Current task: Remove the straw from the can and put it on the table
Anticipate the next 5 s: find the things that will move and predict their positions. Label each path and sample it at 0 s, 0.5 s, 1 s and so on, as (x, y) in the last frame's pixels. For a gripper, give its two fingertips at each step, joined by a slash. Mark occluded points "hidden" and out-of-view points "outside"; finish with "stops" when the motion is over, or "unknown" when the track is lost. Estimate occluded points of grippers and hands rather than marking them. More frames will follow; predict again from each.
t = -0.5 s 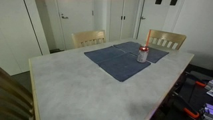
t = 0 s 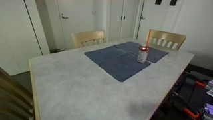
gripper: (171, 5)/(158, 3) (164, 11)/(153, 12) (154, 19)/(145, 20) (149, 22)/(142, 22) (149, 23)/(142, 22) (150, 25)/(143, 25) (152, 31)/(145, 31) (152, 34)/(145, 33) (150, 35)/(144, 35) (151, 36)/(147, 36) (153, 37)/(150, 36)

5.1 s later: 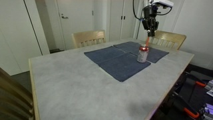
orange straw: (146, 45) (147, 45) (149, 46) (151, 45) (151, 40) (150, 35) (150, 31) (150, 27) (147, 24) (134, 31) (121, 37)
silver and red soda can: (143, 54) (144, 54) (145, 55) (146, 55) (147, 54) stops
gripper: (153, 37)/(150, 36) (152, 36)/(151, 36) (153, 35)/(152, 35) (155, 32)/(154, 32) (156, 26)/(155, 26) (156, 21)/(156, 21) (157, 17)/(156, 17) (158, 14)/(158, 13) (156, 10)/(155, 10) (139, 13)/(139, 13) (126, 26)/(125, 26)

